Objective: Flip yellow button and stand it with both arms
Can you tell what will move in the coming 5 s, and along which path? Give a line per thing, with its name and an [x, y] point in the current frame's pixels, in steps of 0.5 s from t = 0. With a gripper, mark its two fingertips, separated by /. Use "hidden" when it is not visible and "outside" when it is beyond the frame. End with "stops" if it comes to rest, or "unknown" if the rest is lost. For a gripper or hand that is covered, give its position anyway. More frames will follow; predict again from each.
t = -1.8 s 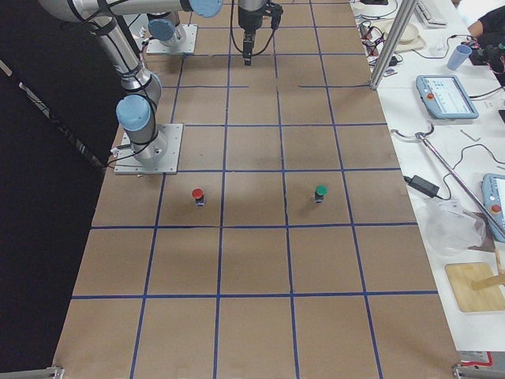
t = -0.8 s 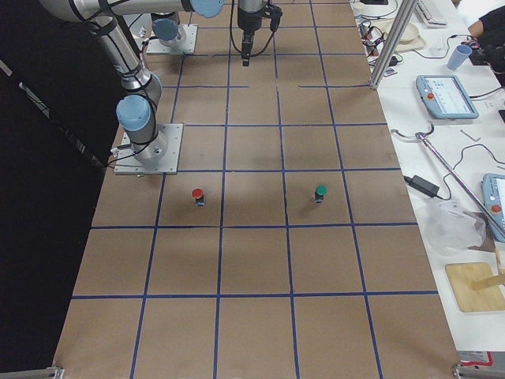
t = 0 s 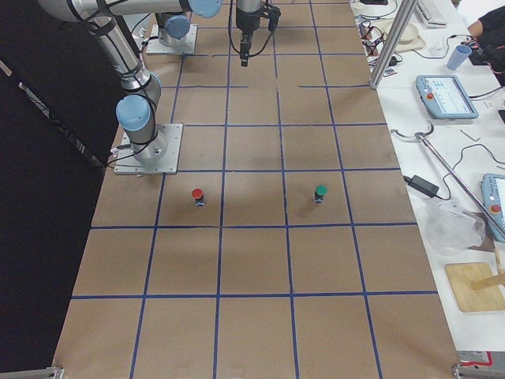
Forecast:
robot's left gripper: outside outside/[262, 6] [267, 4]/[257, 10] [266, 6]/[257, 11] [265, 8]/[261, 10] [267, 7]/[263, 9] [266, 15]/[262, 16] [263, 25]/[260, 23] [257, 21]/[255, 16] [259, 13]/[258, 6] [260, 11]/[260, 4]
robot's right gripper: [248, 50]/[245, 66] [248, 50]/[245, 66] [248, 49]/[245, 65] [248, 50]/[245, 66] [250, 52]/[245, 67] [255, 49]/[242, 65] [260, 42]/[243, 56] [264, 41]/[242, 51] [272, 38]/[248, 43] [273, 36]/[249, 37] [277, 24]/[252, 23]

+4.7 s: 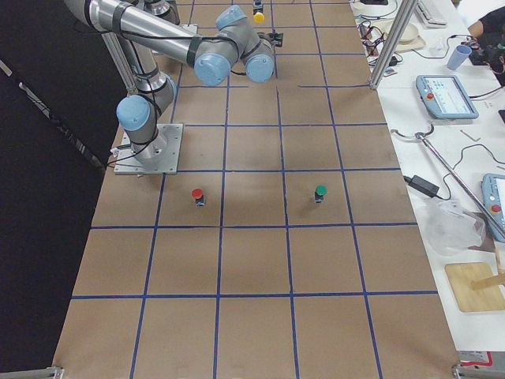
robot's left gripper: [260, 12]/[259, 5] [261, 11]/[261, 4] [260, 12]/[260, 4] [259, 14]/[258, 6] [259, 13]/[258, 6] [259, 13]/[258, 6] [259, 13]/[258, 6] [259, 13]/[258, 6] [259, 13]/[258, 6] [259, 15]/outside [269, 11]/outside
robot's right gripper: [274, 32]/[250, 31] [275, 21]/[251, 20] [270, 21]/[247, 19] [271, 22]/[248, 19] [271, 21]/[248, 18] [270, 19]/[247, 16] [269, 18]/[247, 15] [264, 16]/[254, 15] [265, 16]/[254, 14] [266, 15]/[255, 14] [267, 34]/[256, 35]

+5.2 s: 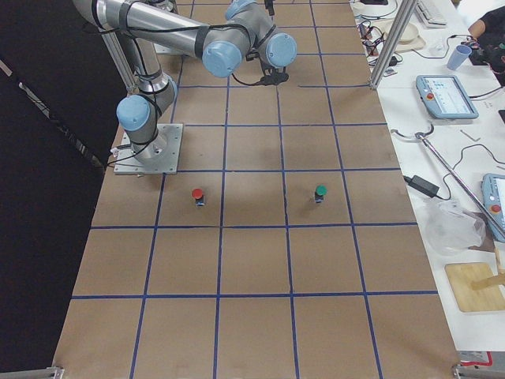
yellow push button: hidden hidden [262, 106] [267, 128] [272, 149] [276, 171] [276, 184] [272, 190] [269, 193] stops
robot's left gripper: [273, 15]/[276, 1] [271, 21]/[275, 19] outside/[268, 4] outside outside outside stops
robot's right gripper: [267, 49]/[256, 51] [266, 79]/[257, 85] [266, 101]/[261, 109] [272, 120]/[271, 129] [273, 149]/[273, 159] [277, 169]/[277, 179] [277, 177]/[276, 186] [273, 183]/[271, 192] [270, 186]/[268, 195] stops

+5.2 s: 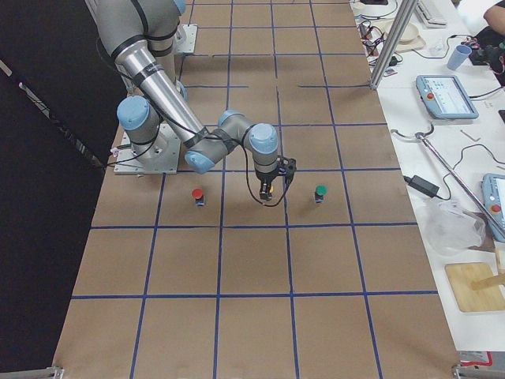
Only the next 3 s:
robot's right gripper: [269, 181]/[266, 198] [267, 166]/[262, 188] [264, 115]/[261, 135] [249, 75]/[246, 92] [246, 62]/[244, 78] [254, 58]/[252, 74] [255, 57]/[252, 73]

